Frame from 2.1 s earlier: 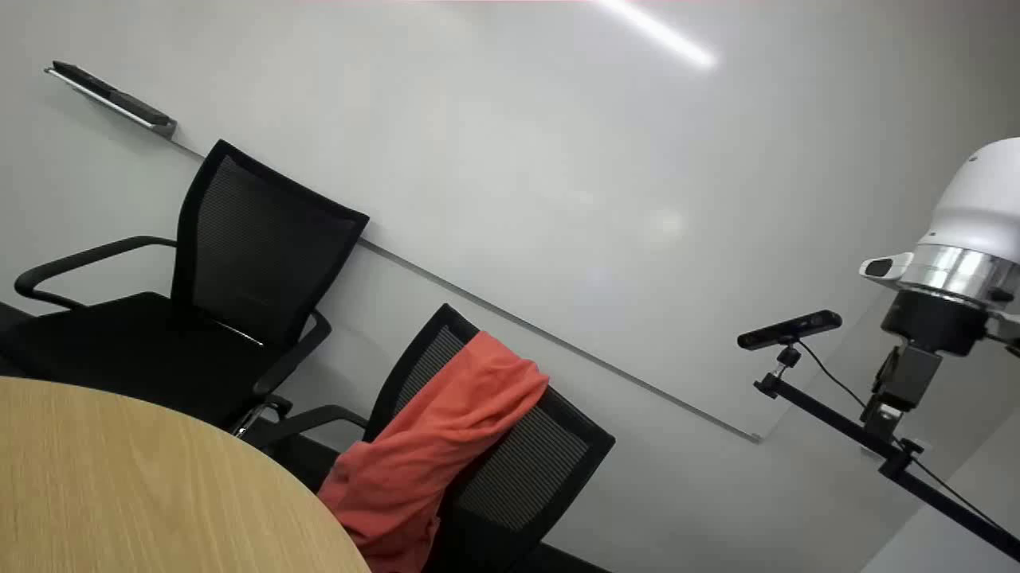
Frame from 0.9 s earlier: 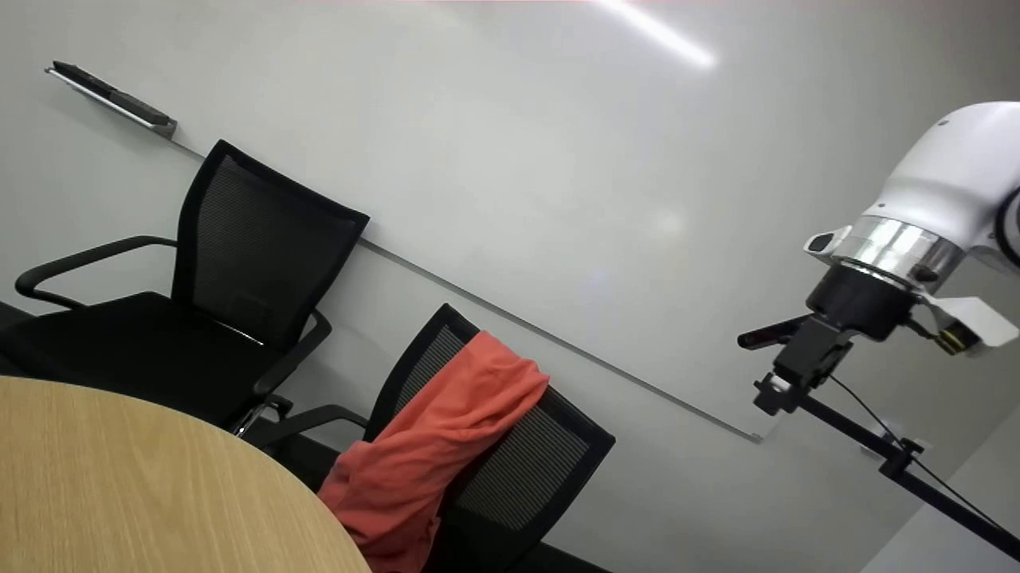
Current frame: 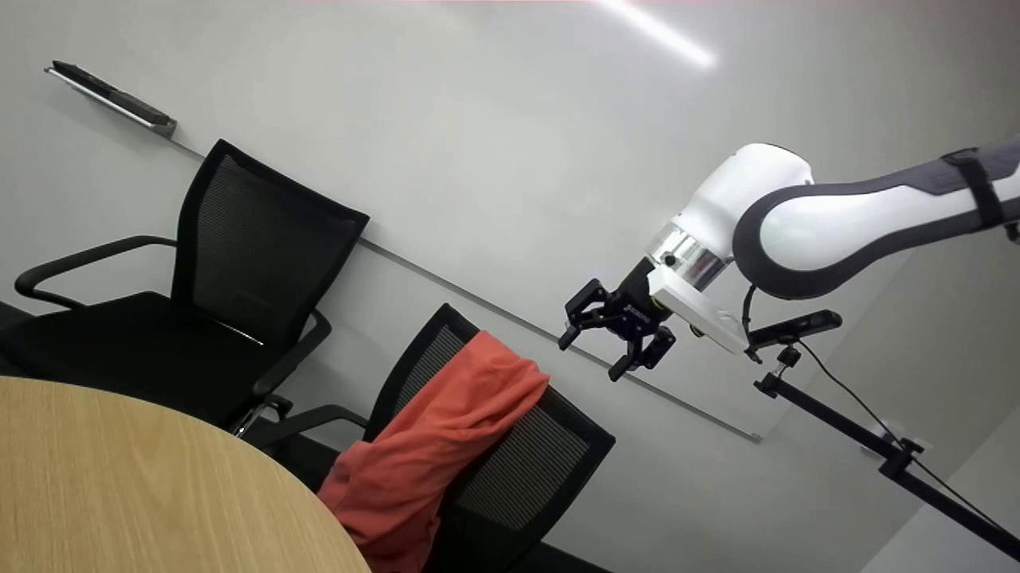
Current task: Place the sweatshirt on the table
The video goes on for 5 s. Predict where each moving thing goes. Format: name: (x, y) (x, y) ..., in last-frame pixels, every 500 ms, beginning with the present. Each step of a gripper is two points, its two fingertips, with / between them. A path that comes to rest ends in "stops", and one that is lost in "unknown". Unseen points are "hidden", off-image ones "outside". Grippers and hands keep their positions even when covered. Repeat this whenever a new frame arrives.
coral sweatshirt: (424, 454) (424, 454) (424, 454) (424, 454) (424, 454) (423, 455) (422, 455) (420, 454) (420, 451) (425, 442) (439, 433)
gripper: (608, 375)/(562, 347) (595, 368)/(552, 337) (542, 376)/(505, 340) (523, 372)/(490, 338) (529, 380)/(496, 350) (525, 386)/(494, 357) (515, 388)/(493, 367) (502, 377)/(497, 372) (499, 372)/(496, 368) (501, 333)/(497, 329) (499, 298)/(494, 293)

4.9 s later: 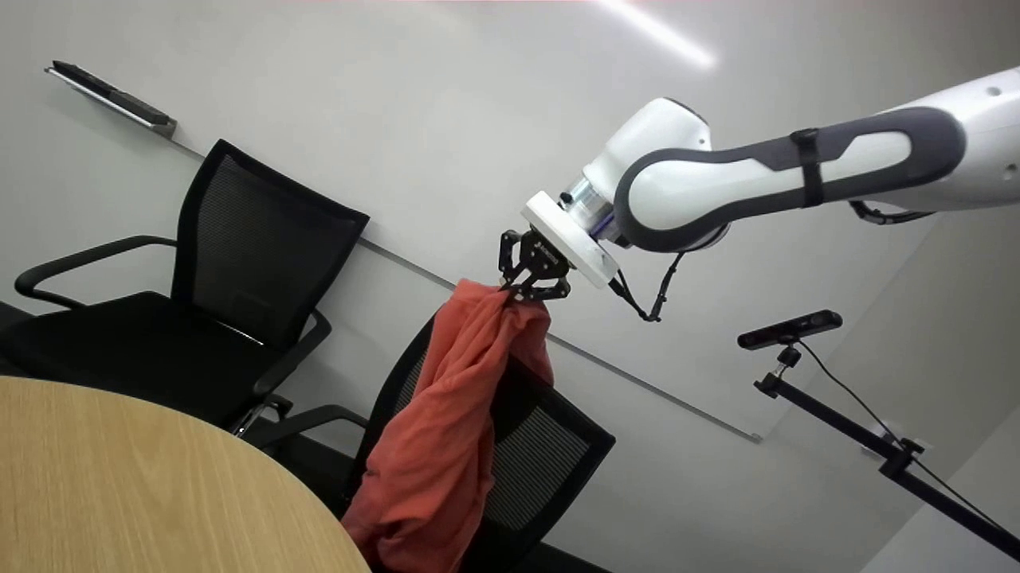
coral sweatshirt: (445, 433) (403, 436) (367, 462) (325, 492) (296, 531) (312, 565) (352, 563) (366, 563) (360, 559) stops
gripper: (502, 301)/(497, 296) (449, 305)/(442, 299) (384, 363)/(372, 355) (328, 410)/(312, 404) (316, 475)/(299, 473) outside outside outside (431, 506)/(372, 546) (474, 456)/(443, 475) (467, 458)/(435, 476)

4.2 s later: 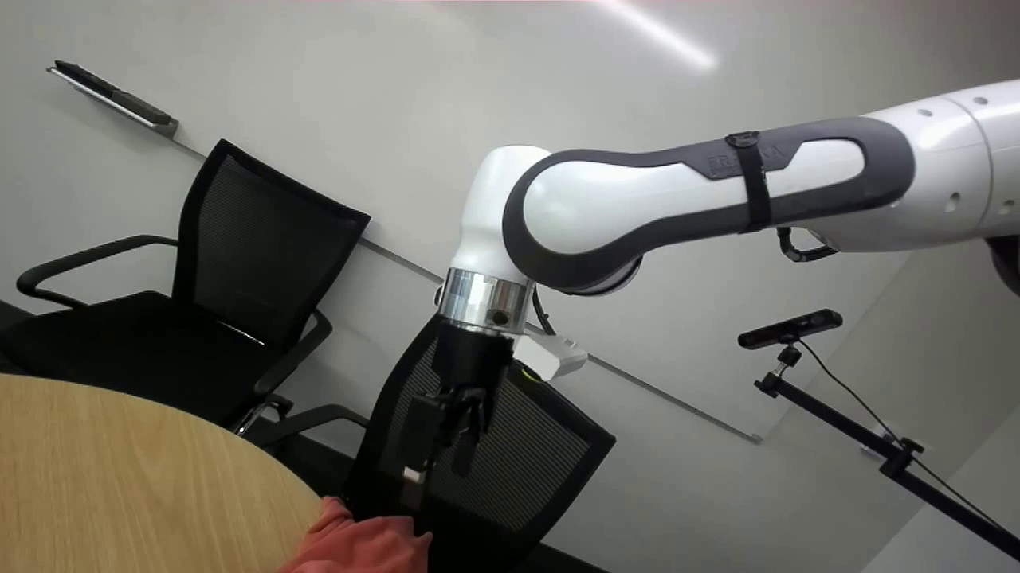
coral sweatshirt: (357, 557) (357, 557) (357, 557) (357, 557) (357, 557) (355, 558) (351, 558) (344, 557) (324, 557) (302, 558) (292, 563)
gripper: (456, 473)/(413, 502) (475, 459)/(445, 477) (447, 459)/(408, 471) (419, 475)/(373, 480) (422, 505)/(375, 512) (414, 536)/(370, 543) (389, 543)/(370, 545) (370, 541)/(364, 541) (272, 546)/(265, 548) outside outside

